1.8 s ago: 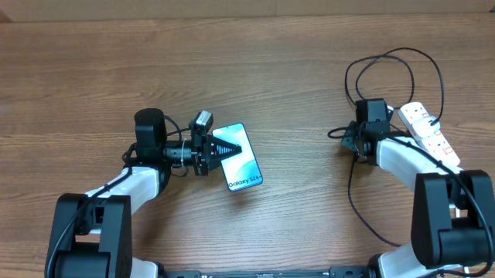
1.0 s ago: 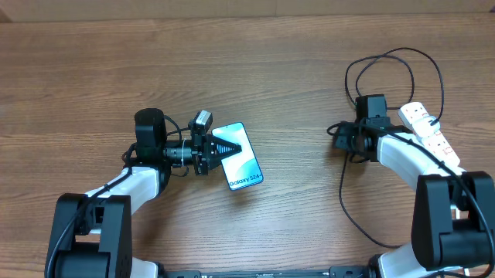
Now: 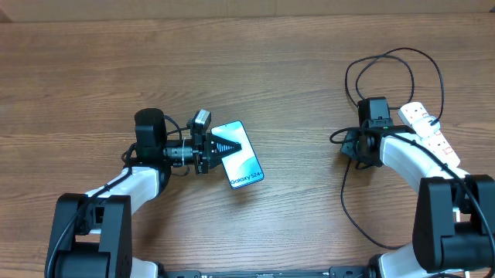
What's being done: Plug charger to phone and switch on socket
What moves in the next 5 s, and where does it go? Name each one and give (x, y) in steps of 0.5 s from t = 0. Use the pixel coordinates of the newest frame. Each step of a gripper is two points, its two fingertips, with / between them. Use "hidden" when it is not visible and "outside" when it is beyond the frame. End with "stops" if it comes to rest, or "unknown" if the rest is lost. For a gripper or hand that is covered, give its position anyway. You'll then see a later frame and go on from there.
Galaxy smartphone: (237, 154) (237, 143) (236, 131) (237, 126) (241, 131) stops
black charger cable: (384, 129) (382, 132) (379, 135) (374, 137) (372, 137) stops
robot's left gripper: (239, 150)/(240, 149) (240, 147)/(240, 147) (239, 131)/(239, 131) (240, 121)/(240, 121) (243, 126)/(243, 126) stops
robot's right gripper: (352, 151)/(356, 153) (323, 155)/(323, 155) (311, 173)/(311, 173) (279, 188)/(279, 188) (269, 188)/(269, 188) (262, 196)/(262, 196) (262, 186)/(262, 186) (261, 178)/(261, 178) (264, 183)/(264, 183) stops

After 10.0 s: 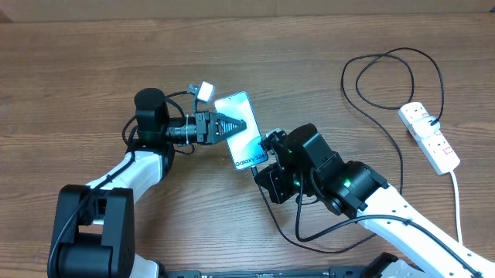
Galaxy smartphone: (241, 130) (242, 130) (243, 130) (243, 130) (244, 130) (245, 129) (247, 129) (249, 131) (253, 137) (259, 147) (260, 156)
robot's left gripper: (245, 127)/(245, 127) (246, 127)/(246, 127) (245, 124)/(245, 124) (246, 125)/(247, 125) (246, 125)/(246, 125) (248, 126)/(248, 126) (252, 125)/(252, 125) (253, 127)/(253, 127) (257, 130)/(257, 130) (273, 160)/(273, 160) (254, 144)/(254, 144)
robot's right gripper: (258, 178)/(258, 178) (257, 185)/(265, 179) (256, 183)/(263, 178) (257, 180)/(265, 176) (259, 178)/(260, 177) (259, 178)/(259, 178) (258, 178)/(258, 178) (259, 178)/(259, 178) (255, 176)/(268, 169) (270, 164)/(308, 146) (279, 166)/(318, 151)

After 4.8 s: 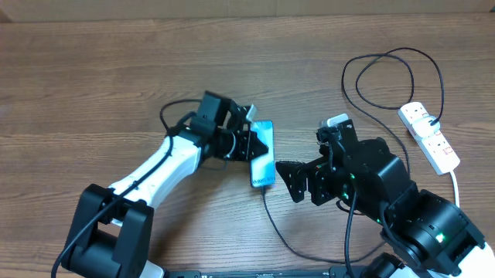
Galaxy smartphone: (262, 154) (257, 159) (251, 163) (246, 168) stops
robot's left gripper: (263, 149)/(264, 149) (254, 159)/(255, 159) (244, 167)/(248, 167) (238, 162)/(249, 161) (225, 156)/(237, 154) (206, 159)/(217, 157) (147, 132)/(174, 130) (68, 182)/(123, 166) (62, 191)/(117, 174) stops
robot's right gripper: (280, 165)/(320, 149) (270, 167)/(308, 153) (261, 159)/(290, 151) (281, 140)/(319, 147) (385, 111)/(412, 143) (431, 127)/(441, 143) (448, 133)/(451, 138) (447, 128)/(447, 128) (444, 131)/(444, 131) (442, 131)/(442, 131) (439, 133)/(439, 133)

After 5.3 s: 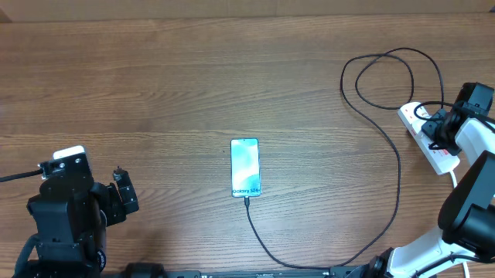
robot's left gripper: (61, 191)/(117, 174) (43, 221)/(102, 199) (26, 268)/(86, 243) outside outside stops
robot's right gripper: (437, 135)/(437, 135) (415, 148)/(415, 148) (390, 113)/(390, 113) (388, 122)/(389, 123) (378, 154)/(402, 167) (373, 164)/(411, 184) (376, 170)/(415, 190) (368, 156)/(404, 168) (379, 151)/(417, 152) (370, 148)/(407, 147) (364, 151)/(398, 152)

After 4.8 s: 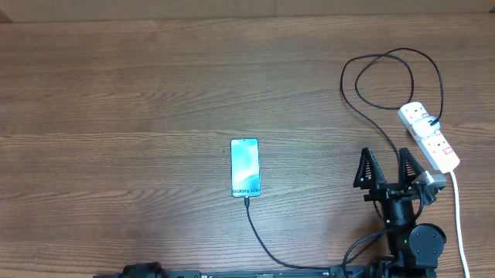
robot's left gripper: outside outside outside outside (40, 274)/(94, 245) (112, 187)/(155, 179) (127, 171)/(167, 167) (126, 166)/(167, 163) (121, 165)/(161, 161) stops

